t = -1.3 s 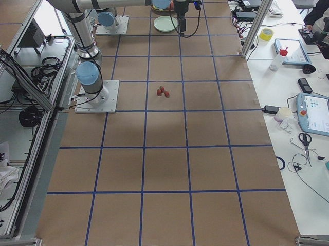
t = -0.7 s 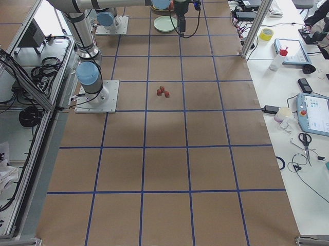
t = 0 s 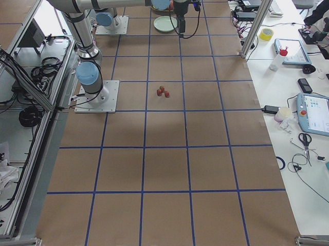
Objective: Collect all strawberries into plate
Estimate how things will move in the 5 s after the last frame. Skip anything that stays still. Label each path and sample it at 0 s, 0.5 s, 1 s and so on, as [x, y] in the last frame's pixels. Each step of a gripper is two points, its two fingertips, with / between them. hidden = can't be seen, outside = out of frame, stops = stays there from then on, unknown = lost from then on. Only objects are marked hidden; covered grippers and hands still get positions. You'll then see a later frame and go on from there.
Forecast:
red strawberry: [162, 89] [162, 89] [162, 89] [162, 89] [162, 89] [162, 89] [161, 89] [160, 88] [161, 81] [163, 72] [164, 63]
robot's right gripper: [179, 28]/[181, 37] [179, 28]/[181, 37] [174, 43]/[175, 52] [167, 76]/[165, 86] [163, 84]/[161, 92] [162, 88]/[161, 91] [162, 88]/[161, 91] [160, 86]/[159, 90] [159, 85]/[158, 89] [163, 78]/[162, 81] [165, 62]/[164, 65]

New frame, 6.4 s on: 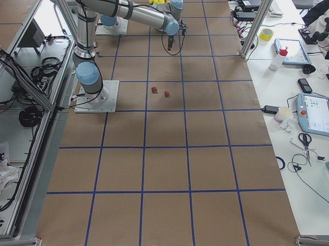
red strawberry: [154, 90] [154, 90] [154, 90] [154, 90] [154, 90] [155, 88] [156, 84] [161, 68] [165, 51] [170, 42] [173, 44]
robot's left gripper: outside outside outside outside outside outside outside/[171, 0] outside/[171, 2] outside/[173, 3] outside/[172, 6] [170, 4]/[172, 10]
robot's right gripper: [169, 42]/[169, 50] [168, 60]/[167, 68] [164, 73]/[161, 81] [155, 81]/[153, 89] [155, 84]/[152, 92] [154, 88]/[153, 92] [156, 84]/[155, 87] [163, 62]/[162, 65] [167, 45]/[166, 47] [168, 39]/[167, 43] [173, 39]/[171, 47]

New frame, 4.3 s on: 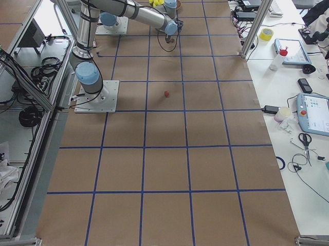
red strawberry: [167, 94] [167, 94] [167, 94] [167, 94] [167, 94] [167, 95] [167, 95] [167, 92] [169, 87] [167, 71] hidden
robot's left gripper: outside/[173, 5] [170, 3]/[172, 8] [175, 9]/[177, 14] [177, 20]/[180, 25] [174, 30]/[175, 36] [170, 36]/[170, 40] [170, 38]/[170, 42] [171, 39]/[170, 42] [172, 40]/[171, 42] [172, 41]/[171, 43] [173, 36]/[173, 38]
robot's right gripper: [168, 40]/[167, 43] [170, 38]/[168, 45] [181, 45]/[178, 54] [183, 69]/[181, 80] [174, 84]/[173, 94] [169, 86]/[168, 97] [167, 89]/[166, 98] [167, 93]/[166, 97] [169, 86]/[168, 90] [168, 69]/[167, 73] [165, 53]/[164, 57]

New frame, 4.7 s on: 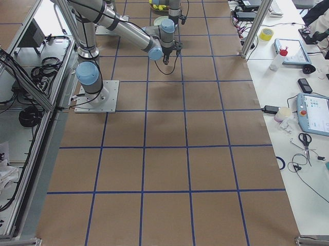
red strawberry: hidden [172, 45] [172, 45] [172, 45] [172, 45] [172, 45] [172, 45] [172, 44] [173, 43] [173, 42] [170, 35]
red strawberry: [166, 63] hidden hidden [166, 51] stops
robot's left gripper: [172, 40]/[172, 42] [174, 29]/[174, 31] [171, 16]/[172, 18] [166, 17]/[167, 19] [166, 16]/[167, 19] [172, 16]/[173, 20] [178, 25]/[177, 30] [176, 36]/[175, 41] [174, 41]/[173, 46] [174, 44]/[173, 46] [178, 30]/[178, 32]
robot's right gripper: [167, 61]/[166, 65] [165, 49]/[164, 53] [166, 45]/[165, 51] [170, 45]/[167, 54] [180, 40]/[178, 49] [187, 24]/[186, 34] [190, 26]/[189, 36] [183, 26]/[182, 36] stops

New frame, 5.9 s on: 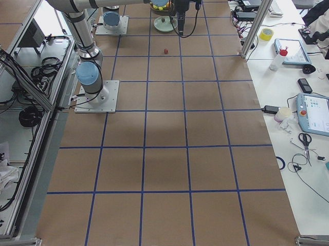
red strawberry: [163, 20] [162, 23] [161, 26] stops
red strawberry: [166, 51] [166, 51] [166, 51] [166, 51] [166, 51] [167, 51] [170, 47] hidden hidden hidden [170, 26]
robot's left gripper: [170, 18]/[171, 22] [173, 18]/[175, 23] [174, 27]/[176, 33] [170, 41]/[173, 46] [166, 47]/[169, 52] [165, 50]/[167, 54] [168, 48]/[169, 50] [178, 27]/[179, 29] [172, 18]/[173, 20] [171, 15]/[172, 19] [179, 1]/[181, 6]

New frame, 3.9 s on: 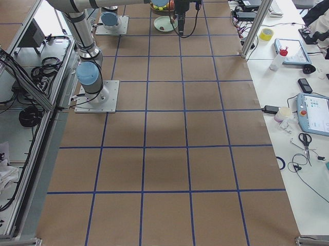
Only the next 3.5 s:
robot's left gripper: [174, 18]/[174, 20] [171, 16]/[172, 19] [177, 4]/[179, 10] outside outside outside outside outside

